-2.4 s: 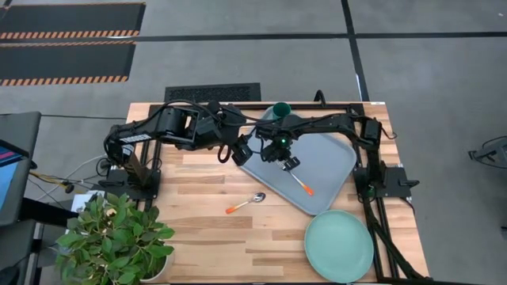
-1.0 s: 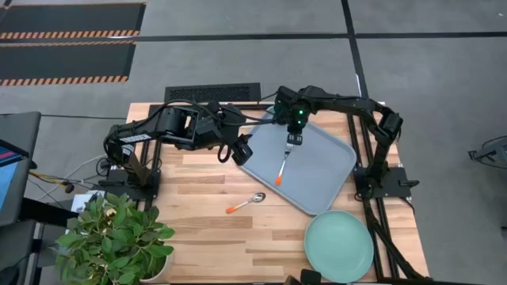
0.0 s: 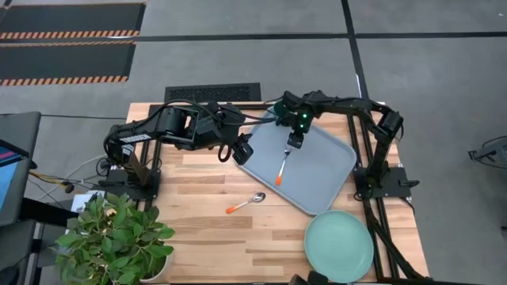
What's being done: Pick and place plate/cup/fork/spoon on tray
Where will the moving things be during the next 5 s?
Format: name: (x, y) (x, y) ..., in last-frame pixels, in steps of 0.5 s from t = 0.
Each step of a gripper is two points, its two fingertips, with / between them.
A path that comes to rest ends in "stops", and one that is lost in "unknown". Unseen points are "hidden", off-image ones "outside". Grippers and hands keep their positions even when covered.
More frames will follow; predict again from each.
fork with orange handle: (284, 164) (284, 164) (284, 164) (283, 164) (282, 165) (281, 165) (280, 165) (281, 165) (284, 164) (294, 163) (301, 165)
robot's right gripper: (292, 144)/(295, 137) (289, 145)/(291, 139) (289, 142)/(290, 141) (295, 145)/(295, 145) (297, 140)/(297, 140) (297, 147)/(301, 140) (293, 150)/(295, 145) (296, 149)/(296, 149) (307, 148)/(307, 148) (322, 152)/(322, 152) (328, 153)/(328, 153)

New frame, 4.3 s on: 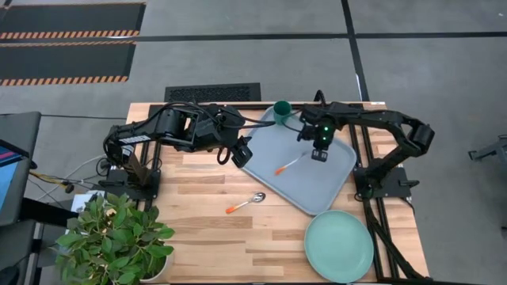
fork with orange handle: (291, 163) (298, 163) (305, 171) (311, 180) stops
robot's right gripper: (318, 151)/(318, 151) (326, 150)/(326, 150) (327, 157)/(327, 157) (338, 165)/(338, 165) (334, 163)/(334, 161) (327, 162)/(329, 156) (334, 163)/(339, 161) (340, 167)/(344, 164) (333, 169)/(336, 167) (331, 167)/(333, 165) (329, 162)/(331, 160)

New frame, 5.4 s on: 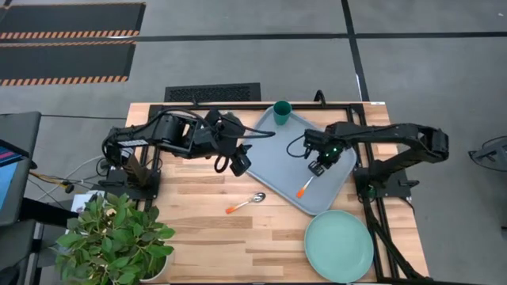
spoon with orange handle: (246, 203) (246, 203) (246, 203) (246, 203) (246, 203) (246, 203) (246, 203) (245, 201) (245, 208) (256, 211) (274, 208)
robot's left gripper: (243, 135)/(251, 146) (238, 167)/(243, 180) (230, 178)/(235, 190) (223, 182)/(229, 195) (233, 186)/(239, 198) (250, 183)/(256, 191) (248, 189)/(253, 197) (246, 194)/(251, 201) (246, 201)/(246, 201) (263, 214)/(263, 214) (282, 209)/(282, 209)
robot's right gripper: (322, 167)/(324, 165) (273, 198)/(272, 191) (260, 207)/(256, 195) (281, 205)/(277, 197) (310, 205)/(308, 196) (314, 209)/(313, 201) (315, 210)/(313, 201) (316, 209)/(314, 201) (316, 209)/(314, 201) (317, 210)/(315, 201) (335, 189)/(330, 179)

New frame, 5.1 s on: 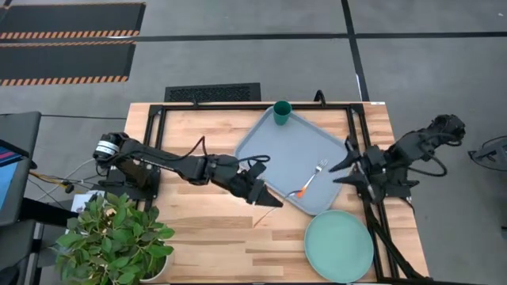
fork with orange handle: (311, 179) (311, 179) (311, 179) (311, 179) (311, 179) (311, 179) (311, 179) (311, 179) (311, 179) (310, 177) (303, 169)
spoon with orange handle: (277, 207) (282, 202) (282, 201) (282, 201) (284, 196) (299, 187) (326, 185) (325, 185) (325, 185) (321, 185) (320, 187)
robot's left gripper: (283, 207)/(283, 207) (288, 199)/(288, 199) (288, 198)/(288, 198) (288, 198)/(288, 198) (289, 195)/(289, 195) (288, 188)/(290, 189) (285, 187)/(289, 189) (285, 189)/(288, 192) (281, 201)/(282, 204) stops
robot's right gripper: (334, 182)/(330, 172) (316, 189)/(311, 174) (308, 192)/(302, 176) (304, 188)/(301, 179) (301, 178)/(301, 178) (319, 167)/(319, 167) (339, 173)/(339, 173) (339, 173)/(339, 173) (337, 174)/(337, 174) (337, 173)/(337, 172) (338, 179)/(338, 179)

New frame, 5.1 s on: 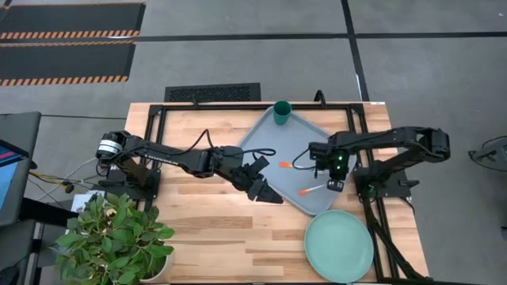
robot's left gripper: (282, 199)/(283, 203) (282, 198)/(283, 202) (278, 194)/(280, 199) (275, 170)/(279, 175) (289, 168)/(289, 168) (284, 163)/(284, 163) (285, 164)/(285, 164) (289, 179)/(289, 179) (277, 168)/(277, 168) (259, 166)/(259, 166) (260, 166)/(260, 166)
robot's right gripper: (339, 181)/(339, 180) (338, 179)/(339, 176) (336, 169)/(337, 164) (350, 162)/(352, 159) (345, 163)/(346, 160) (348, 167)/(348, 163) (348, 167)/(348, 163) (348, 167)/(347, 163) (337, 167)/(339, 164) (319, 164)/(322, 161) (315, 168)/(318, 165)

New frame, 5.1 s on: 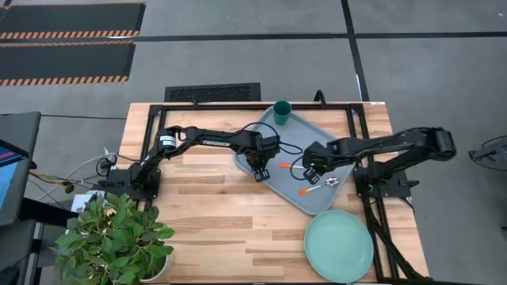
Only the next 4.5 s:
fork with orange handle: (302, 167) (302, 167) (302, 167) (301, 167) (302, 171) (302, 177) stops
robot's right gripper: (314, 167)/(317, 164) (302, 160)/(305, 157) (301, 172)/(303, 168) (296, 159)/(298, 156) (293, 162)/(295, 159) (300, 175)/(301, 170) (302, 179)/(302, 175) (336, 187)/(339, 184) (335, 187)/(338, 185) (333, 180)/(336, 178)

